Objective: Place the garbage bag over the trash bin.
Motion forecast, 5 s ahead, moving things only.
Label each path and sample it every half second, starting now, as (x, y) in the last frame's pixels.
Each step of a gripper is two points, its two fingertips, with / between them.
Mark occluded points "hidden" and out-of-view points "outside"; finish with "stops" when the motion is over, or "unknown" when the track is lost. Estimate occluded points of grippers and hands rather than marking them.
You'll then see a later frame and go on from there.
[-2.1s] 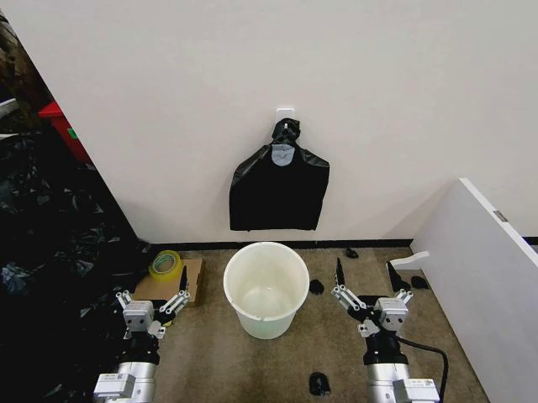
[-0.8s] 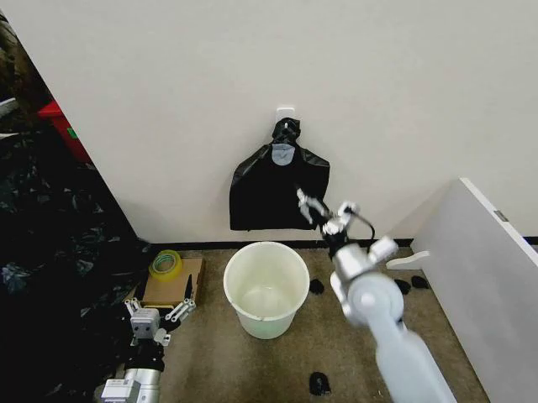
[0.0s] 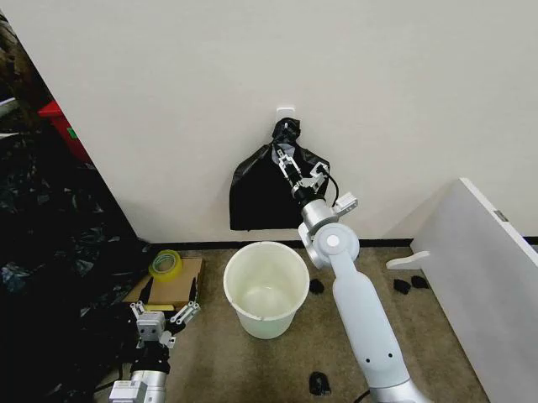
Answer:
black garbage bag: (279, 185) (279, 185) (282, 182) (288, 180) (290, 189) (284, 196) (282, 195) (281, 195) (283, 194) stops
robot's left gripper: (153, 280)/(193, 281) (150, 276)/(190, 276) (150, 276)/(190, 275) (155, 276)/(194, 276) (161, 275)/(199, 275) (162, 276)/(200, 275) (161, 278)/(199, 278) (175, 258)/(213, 261) (206, 211)/(242, 223) (246, 193)/(277, 204) (265, 193)/(282, 198)
robot's right gripper: (284, 160)/(277, 146) (282, 155)/(280, 151) (281, 173)/(281, 173) (286, 213)/(285, 213) (278, 262)/(278, 262) (271, 286)/(271, 286) (267, 295)/(267, 296) (285, 258)/(285, 258) (275, 249)/(275, 249) (279, 250)/(279, 250) (283, 251)/(283, 251)

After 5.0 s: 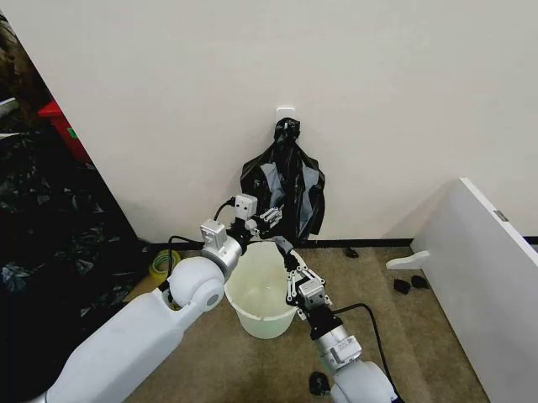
black garbage bag: (286, 191) (285, 191) (285, 191) (284, 190) (284, 190) (283, 193) (282, 205) (281, 228) (283, 242) (282, 257) (278, 276)
robot's left gripper: (265, 193)/(283, 198) (272, 196)/(273, 196) (266, 187)/(266, 187) (273, 187)/(273, 187) (271, 188)/(272, 188) (269, 189)/(270, 189) (253, 198)/(254, 198) (251, 224)/(251, 224) (258, 228)/(258, 228) (257, 249)/(257, 249) (255, 272)/(255, 272)
robot's right gripper: (283, 251)/(283, 251) (284, 251)/(284, 251) (323, 260)/(309, 263) (332, 224)/(299, 234) (322, 203)/(297, 211) (305, 206)/(301, 207) (308, 209)/(308, 210) (307, 238)/(306, 238) (308, 242)/(308, 242) (295, 268)/(295, 268) (299, 277)/(299, 277)

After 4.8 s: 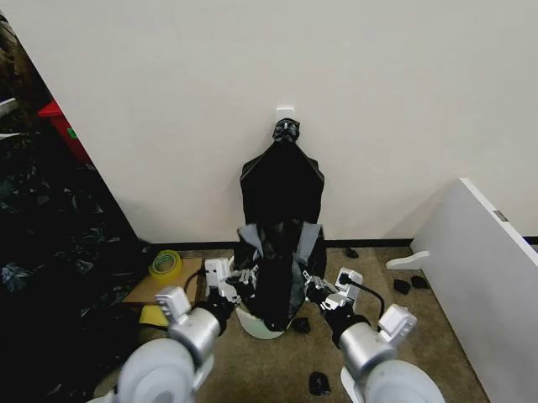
black garbage bag: (280, 269) (276, 285) (272, 290) (272, 291) (271, 291) (271, 291) (271, 293) (271, 293) (271, 294) (268, 294) (266, 295)
robot's left gripper: (259, 262)/(259, 262) (252, 271)/(252, 271) (230, 291)/(230, 291) (217, 291)/(217, 291) (211, 301)/(211, 301) (210, 303)/(210, 303) (205, 305)/(206, 305) (203, 294)/(203, 294) (193, 307)/(210, 308) (170, 292)/(201, 297) (170, 288)/(198, 295)
robot's right gripper: (300, 265)/(300, 265) (301, 285)/(301, 285) (313, 295)/(313, 295) (300, 285)/(299, 285) (314, 306)/(314, 306) (312, 317)/(311, 317) (313, 319)/(313, 319) (317, 311)/(317, 311) (329, 326)/(311, 324) (327, 324)/(293, 330) (326, 315)/(291, 322)

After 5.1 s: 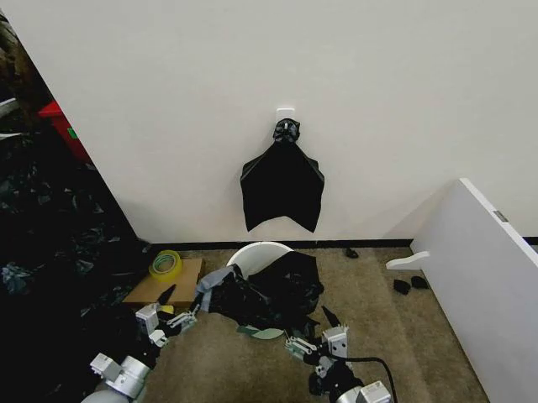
black garbage bag: (266, 295) (267, 294) (266, 295) (266, 295) (266, 296) (266, 296) (258, 295) (257, 295) (275, 297) (280, 292) (277, 288)
white trash bin: (266, 289) (266, 289) (266, 289) (266, 289) (266, 289) (266, 289) (262, 286) (262, 285) (278, 284) (290, 283) (292, 283)
robot's left gripper: (176, 287)/(201, 294) (188, 282)/(208, 299) (191, 282)/(213, 305) (165, 265)/(193, 275) (154, 275)/(187, 279) (162, 285)/(195, 287) (164, 289)/(197, 290) (163, 290)/(196, 290) (156, 283)/(189, 280) (158, 280)/(191, 276) (159, 286)/(191, 281)
robot's right gripper: (319, 307)/(284, 316) (300, 291)/(268, 304) (263, 284)/(236, 287) (294, 242)/(268, 249) (286, 234)/(264, 250) (283, 236)/(268, 251) (276, 246)/(270, 252) (275, 251)/(275, 252) (301, 256)/(301, 256) (324, 270)/(323, 270) (325, 273)/(325, 273)

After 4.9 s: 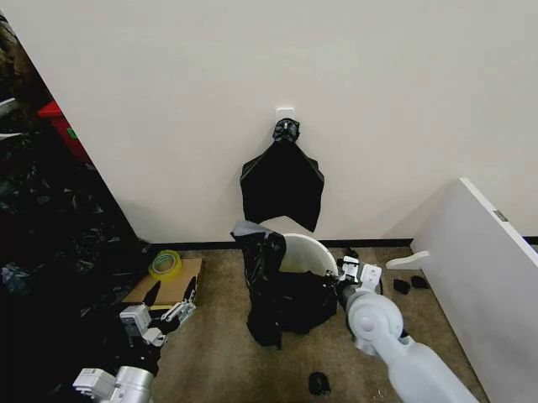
black garbage bag: (279, 287) (270, 294) (273, 296) (273, 296) (273, 296) (272, 295) (270, 292) stops
white trash bin: (293, 282) (284, 289) stops
robot's left gripper: (159, 284)/(192, 280) (161, 288)/(193, 283) (165, 286)/(198, 281) (164, 291)/(196, 286) (172, 294)/(204, 289) (178, 295)/(209, 290) (191, 282)/(220, 278) (232, 280)/(260, 277) (238, 284)/(263, 278) (241, 286)/(259, 282) (247, 285)/(249, 285)
robot's right gripper: (327, 272)/(326, 272) (318, 279)/(318, 279) (344, 271)/(328, 268) (296, 275)/(265, 283) (266, 282)/(247, 285) (259, 281)/(255, 282) (279, 279)/(279, 279) (285, 282)/(285, 282) (287, 285)/(286, 285) stops

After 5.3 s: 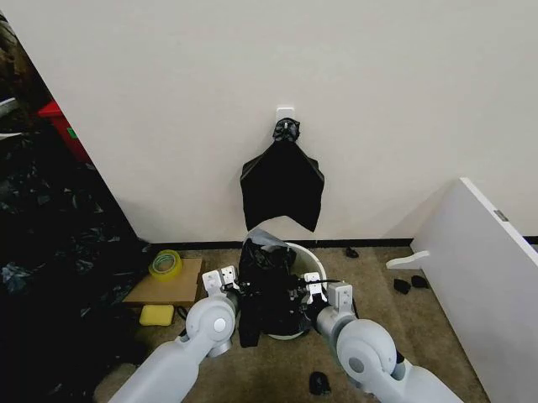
black garbage bag: (269, 287) (266, 284) (263, 285) (261, 299) (269, 304) (270, 307) (269, 304) (268, 304) (266, 308) (273, 307) (271, 303)
white trash bin: (283, 290) (269, 284) (257, 281) (259, 288) (265, 291) (266, 296) (268, 298) (269, 301) (271, 306) (275, 312) (270, 299)
robot's left gripper: (247, 284)/(248, 284) (222, 273)/(222, 273) (219, 278)/(219, 278) (217, 275)/(218, 275) (226, 271)/(226, 271) (228, 273)/(228, 273) (229, 271)/(230, 271) (233, 264)/(234, 264) (238, 271)/(238, 271) (245, 277)/(245, 277) (234, 260)/(234, 260)
robot's right gripper: (285, 286)/(285, 286) (301, 275)/(301, 275) (314, 279)/(312, 279) (302, 266)/(283, 280) (293, 257)/(269, 283) (285, 268)/(276, 279) (285, 259)/(285, 259) (303, 238)/(303, 238) (293, 237)/(293, 237) (313, 237)/(313, 237) (315, 263)/(315, 263)

